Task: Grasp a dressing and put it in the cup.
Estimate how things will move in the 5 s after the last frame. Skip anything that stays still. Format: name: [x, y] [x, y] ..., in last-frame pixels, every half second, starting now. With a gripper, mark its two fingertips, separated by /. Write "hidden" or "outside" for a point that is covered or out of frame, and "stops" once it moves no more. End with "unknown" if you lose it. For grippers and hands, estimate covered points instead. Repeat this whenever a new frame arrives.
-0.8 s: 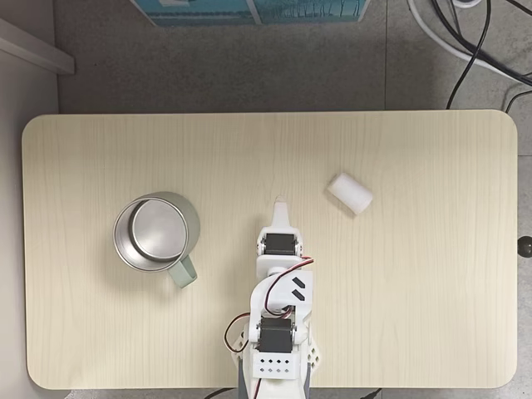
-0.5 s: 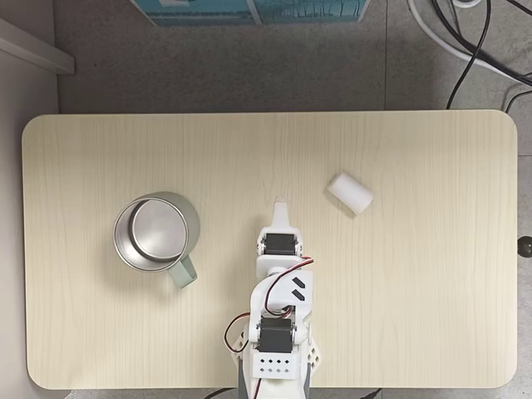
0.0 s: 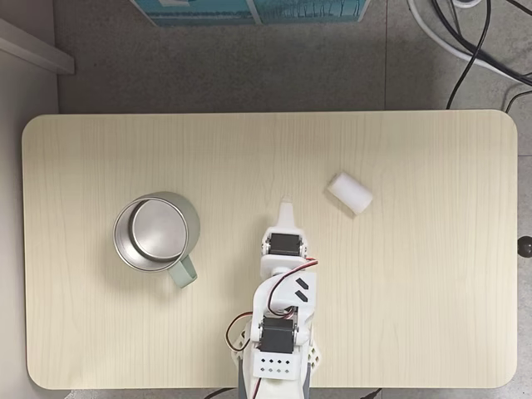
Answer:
white gauze dressing roll: [350, 193] [350, 193] [350, 193] [350, 193] [350, 193] [350, 193] [349, 194] [348, 197] [341, 197] [297, 203] [206, 221]
white robot gripper: [287, 196]/[287, 199] [306, 201]/[309, 198] [325, 207]/[331, 196] [344, 212]/[353, 194] [347, 211]/[363, 183] [349, 210]/[369, 174] [347, 208]/[360, 179] [345, 208]/[354, 189] [340, 208]/[348, 189] [301, 211]/[305, 193] [210, 230]/[202, 214]

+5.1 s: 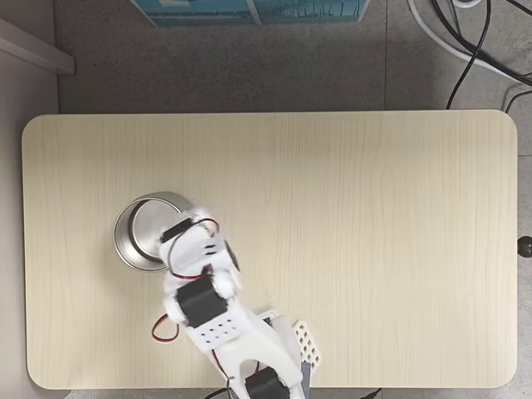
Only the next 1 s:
white robot gripper: [190, 234]/[179, 219] [166, 246]/[154, 232] [165, 250]/[145, 229]

